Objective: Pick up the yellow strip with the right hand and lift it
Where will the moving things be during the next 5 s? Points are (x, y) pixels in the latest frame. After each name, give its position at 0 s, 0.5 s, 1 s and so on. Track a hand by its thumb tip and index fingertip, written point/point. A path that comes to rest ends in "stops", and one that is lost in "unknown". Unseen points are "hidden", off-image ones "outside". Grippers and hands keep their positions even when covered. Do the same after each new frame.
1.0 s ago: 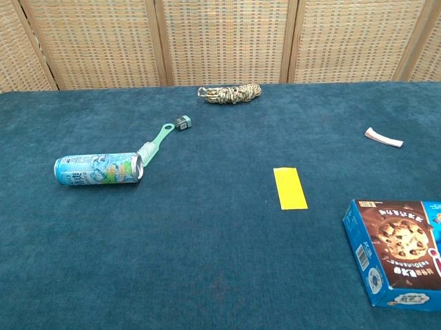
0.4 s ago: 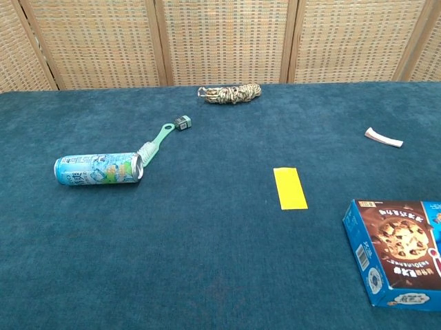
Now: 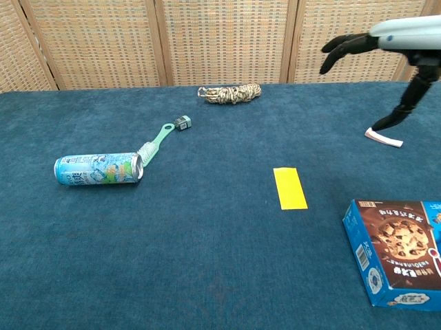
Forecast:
yellow strip: (290, 188) (290, 188) (290, 188) (290, 187) (289, 184) (290, 188) (290, 188) (290, 186) (289, 183) (289, 182) (307, 130)
right robot hand: (373, 129)/(321, 72) (316, 174)/(287, 144) (296, 206)/(272, 179) (292, 206)/(273, 182) (296, 195)/(280, 175) (295, 190)/(279, 169) (289, 211)/(273, 192) (289, 206)/(278, 192) (290, 196)/(281, 187) (291, 187)/(286, 180) (311, 119)/(308, 113)

